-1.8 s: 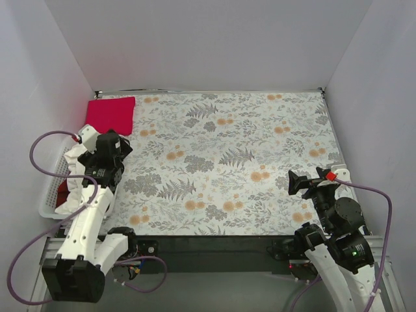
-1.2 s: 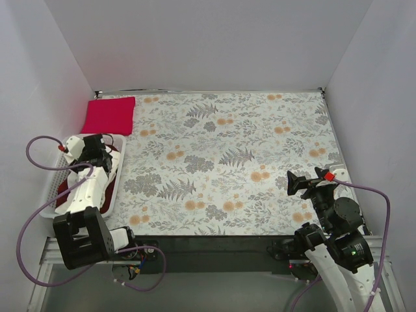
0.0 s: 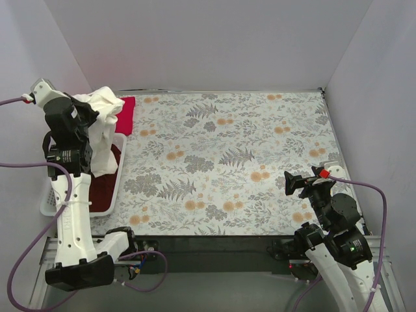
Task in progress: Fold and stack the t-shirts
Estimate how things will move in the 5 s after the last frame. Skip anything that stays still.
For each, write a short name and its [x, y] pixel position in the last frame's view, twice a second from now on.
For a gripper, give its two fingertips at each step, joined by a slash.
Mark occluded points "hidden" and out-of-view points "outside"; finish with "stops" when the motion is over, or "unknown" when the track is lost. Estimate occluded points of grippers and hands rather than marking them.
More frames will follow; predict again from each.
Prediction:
white t-shirt: [99, 127] [178, 142] [237, 161] [237, 161] [237, 161] [235, 159] [225, 151] [224, 155] stops
robot's left gripper: [87, 105]/[89, 103] [170, 86]/[171, 85] [211, 133]/[228, 133] [185, 144]/[202, 139] [198, 141]/[213, 138] [199, 152]/[201, 151] [184, 163]/[196, 160] [174, 175]/[190, 168] [171, 186]/[184, 182] [168, 200]/[180, 196] [175, 198]/[180, 197]
robot's right gripper: [286, 170]/[310, 166] [286, 170]/[310, 166] [277, 168]/[300, 162] [256, 175]/[273, 172] [249, 177]/[266, 177] [257, 179]/[257, 179] [267, 121]/[279, 122] [256, 159]/[267, 159] [234, 179]/[244, 176] [223, 186]/[233, 181] [222, 185]/[231, 181]

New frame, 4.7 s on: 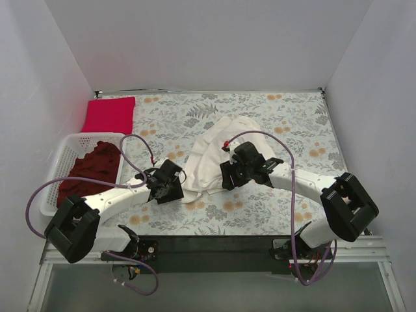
white t-shirt: [225, 155] [225, 155] [224, 155] [240, 140] [229, 155] [222, 163] [224, 144] [224, 136] [223, 135] [222, 135] [226, 134]
robot's left gripper: [169, 200]/[181, 197] [177, 197]/[179, 197] [168, 186]/[170, 186] [151, 123]/[153, 122] [145, 162]/[146, 161] [143, 162]/[144, 162] [144, 163]/[145, 162] [145, 163]/[147, 163] [145, 163]/[147, 163] [145, 163]/[147, 163] [142, 164]/[143, 163]
robot's right gripper: [223, 186]/[232, 181] [222, 188]/[231, 183] [231, 181]/[231, 181] [277, 116]/[277, 116] [262, 171]/[271, 167] [267, 170]/[276, 170] [266, 121]/[266, 121] [262, 143]/[270, 143] [253, 166]/[262, 165] [246, 165]/[246, 165] [275, 140]/[275, 140]

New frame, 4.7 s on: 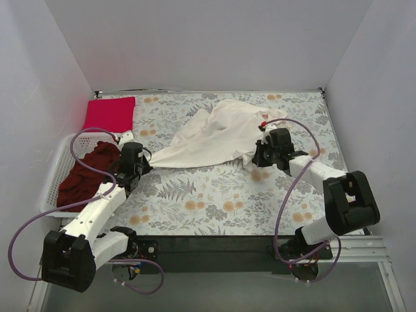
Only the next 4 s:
white t-shirt: [222, 135] [227, 137] [226, 151] [226, 151] [226, 149] [225, 147] [226, 147] [227, 150] [228, 153]
robot's right gripper: [253, 160]/[253, 160] [264, 164]/[265, 164] [260, 182]/[267, 181] [268, 164]/[274, 164] [273, 138]/[281, 139] [272, 168]/[279, 170] [273, 174]/[273, 174] [276, 189]/[276, 189] [275, 204]/[278, 205]

